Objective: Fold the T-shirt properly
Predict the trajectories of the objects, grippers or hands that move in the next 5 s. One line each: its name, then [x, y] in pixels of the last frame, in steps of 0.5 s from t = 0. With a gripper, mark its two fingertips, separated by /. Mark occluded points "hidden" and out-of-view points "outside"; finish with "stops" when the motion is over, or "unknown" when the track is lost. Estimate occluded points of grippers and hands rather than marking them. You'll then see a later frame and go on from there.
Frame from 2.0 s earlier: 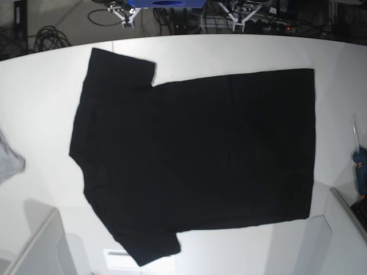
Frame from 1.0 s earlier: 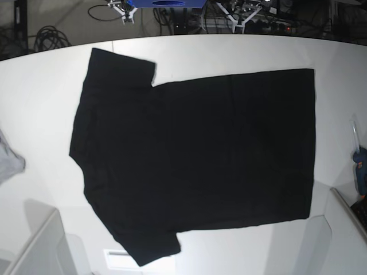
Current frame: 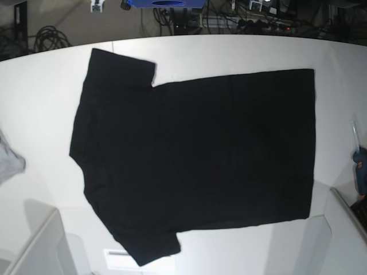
black T-shirt: [189, 154] [189, 154] [189, 154] [189, 154] [189, 154] [189, 154] [189, 154] [189, 154] [189, 154] [189, 153] [188, 146]
robot's left gripper: outside [272, 7]/[272, 7] [290, 34]/[290, 34] [312, 48]/[311, 48] [313, 54]/[299, 56] [323, 55]/[310, 57] [321, 53]/[311, 58] [316, 66]/[308, 72] [307, 77]/[299, 83] [301, 83]/[300, 84] [302, 72]/[301, 72]
robot's right gripper: outside [75, 9]/[75, 8] [53, 58]/[53, 58] [81, 84]/[63, 80] [86, 81]/[70, 76] [92, 81]/[77, 76] [104, 81]/[92, 79] [100, 77]/[100, 77] [101, 77]/[100, 77] [100, 77]/[100, 77] [94, 65]/[94, 65]

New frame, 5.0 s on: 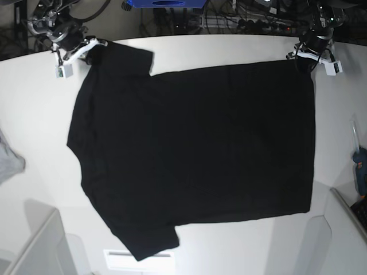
black T-shirt: [188, 146] [188, 140] [189, 135] [190, 129] [192, 133] [193, 144] [196, 147] [197, 148] stops
robot's left gripper: [302, 72]/[301, 72] [297, 55]/[297, 55] [308, 62]/[307, 62] [312, 76]/[311, 76] [328, 85]/[327, 85] [330, 102]/[329, 102] [335, 110]/[334, 110] [338, 114]/[338, 114] [333, 118]/[332, 118] [331, 117]/[331, 117] [350, 116]/[333, 130]
robot's right gripper: [94, 65]/[94, 65] [89, 45]/[89, 45] [84, 72]/[83, 72] [84, 93]/[83, 93] [86, 95]/[85, 95] [98, 122]/[97, 122] [111, 138]/[110, 138] [114, 144]/[113, 144] [119, 145]/[118, 145] [120, 144]/[119, 144] [113, 146]/[102, 145]

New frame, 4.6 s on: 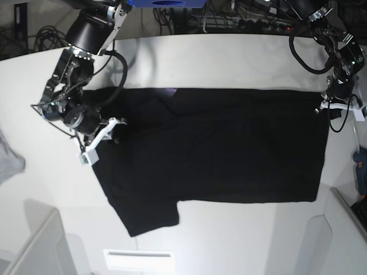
black T-shirt: [198, 148] [200, 149] [201, 149] [201, 149] [201, 149] [201, 149] [199, 149] [196, 136] [196, 119] [196, 112] [197, 109]
robot's left gripper: [332, 117]/[330, 118] [363, 108]/[348, 123] [353, 58]/[340, 72] [347, 63]/[335, 78] [340, 83]/[328, 97] [327, 101]/[321, 107] [320, 103]/[319, 104] [322, 89]/[321, 90] [322, 72]/[320, 72] [322, 63]/[320, 64] [322, 59]/[320, 60]
robot's right gripper: [123, 144]/[116, 144] [101, 145]/[91, 143] [99, 100]/[89, 91] [97, 106]/[89, 96] [96, 106]/[88, 96] [96, 108]/[88, 98] [88, 106]/[87, 106] [80, 96]/[79, 95] [80, 76]/[79, 76] [81, 66]/[80, 66] [80, 66]/[80, 66]

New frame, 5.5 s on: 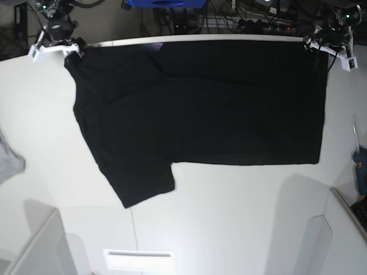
black T-shirt: [196, 108] [183, 103] stops
robot's left gripper: [330, 56]/[312, 62] [356, 59]/[343, 65] [349, 66]/[349, 66] [348, 76]/[347, 76] [347, 82]/[347, 82] [347, 82]/[347, 82] [348, 81]/[348, 81] [349, 82]/[349, 82] [366, 100]/[351, 107] [336, 141]/[319, 147] [314, 156]/[298, 161]
robot's right gripper: [71, 66]/[64, 58] [58, 66]/[52, 57] [44, 69]/[38, 58] [58, 125]/[48, 118] [86, 171]/[75, 164] [94, 189]/[79, 181] [102, 183]/[85, 179] [106, 182]/[99, 181] [103, 182]/[103, 182] stops

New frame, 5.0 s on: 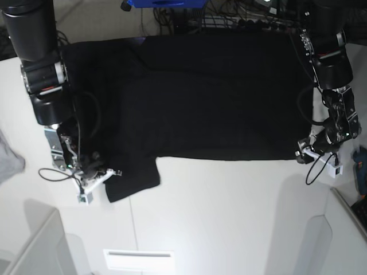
black T-shirt: [183, 103] [183, 103] [183, 103] [182, 102] [182, 101] [181, 100] [181, 97] [180, 95] [179, 88] [177, 81] [179, 78]
robot's left gripper: [314, 156]/[298, 161] [311, 161]/[296, 167] [304, 157]/[303, 158] [301, 153]/[300, 153] [308, 152]/[307, 152] [307, 169]/[306, 169] [312, 158]/[312, 158] [315, 142]/[314, 142] [311, 123]/[310, 123] [317, 108]/[316, 108] [320, 96]/[319, 96]
robot's right gripper: [104, 182]/[104, 182] [104, 181]/[104, 181] [104, 181]/[104, 181] [109, 180]/[108, 180] [100, 184]/[99, 183] [98, 181]/[97, 181] [96, 180]/[96, 180] [85, 172]/[85, 172] [74, 162]/[73, 162] [71, 148]/[70, 148] [63, 132]/[62, 131]

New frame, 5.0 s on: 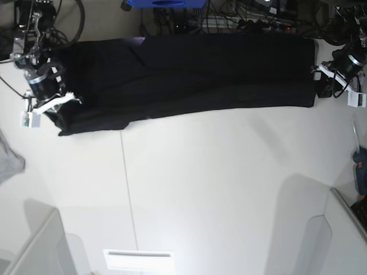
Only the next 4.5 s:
black T-shirt: [179, 78] [183, 76] [185, 74] [185, 73] [186, 72] [186, 72] [186, 72] [186, 74] [189, 85] [192, 103]
robot's left gripper: [320, 96]/[319, 96] [320, 87]/[319, 87] [320, 82]/[319, 82] [321, 75]/[320, 75] [321, 75]/[320, 75] [331, 76]/[312, 74] [313, 79]/[313, 79] [296, 66]/[296, 66] [300, 81]/[299, 81] [304, 99]/[304, 99]
robot's right gripper: [63, 132]/[62, 131] [66, 115]/[65, 115] [67, 98]/[66, 98] [68, 86]/[68, 86] [71, 78]/[71, 78] [68, 79]/[59, 76] [74, 93]/[74, 92] [79, 87]/[79, 87] [79, 103]/[79, 102] [80, 122]/[80, 122]

